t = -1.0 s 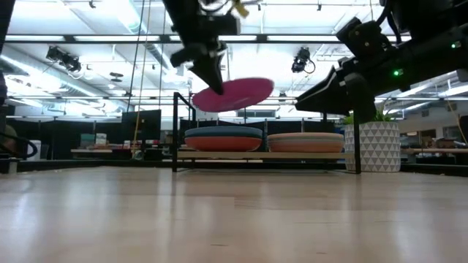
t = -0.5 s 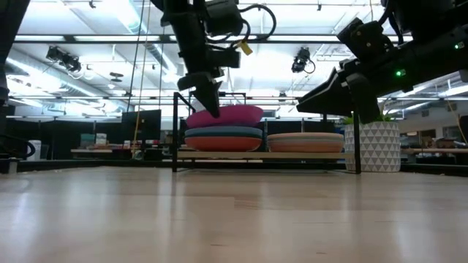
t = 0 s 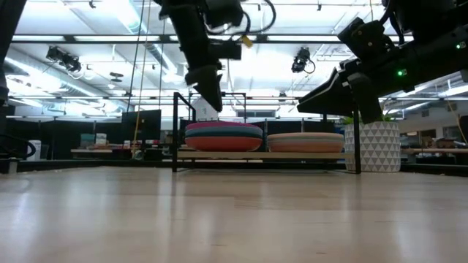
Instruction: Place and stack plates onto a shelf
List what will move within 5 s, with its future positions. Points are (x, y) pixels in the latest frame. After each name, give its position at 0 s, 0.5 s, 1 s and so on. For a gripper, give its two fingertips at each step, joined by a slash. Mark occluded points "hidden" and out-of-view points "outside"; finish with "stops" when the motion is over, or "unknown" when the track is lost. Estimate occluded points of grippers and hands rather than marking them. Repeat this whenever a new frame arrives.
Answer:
robot's left gripper: (222, 111)/(221, 114) (232, 70)/(231, 65) (203, 80)/(199, 76) (165, 74)/(158, 70) (151, 71)/(146, 69) (133, 77)/(128, 74) (125, 51)/(118, 45) stops
robot's right gripper: (297, 107)/(299, 102) (299, 110)/(299, 106) (330, 93)/(330, 94) (344, 71)/(342, 75) (344, 57)/(344, 62) (351, 42)/(350, 48) (351, 46)/(350, 52) stops

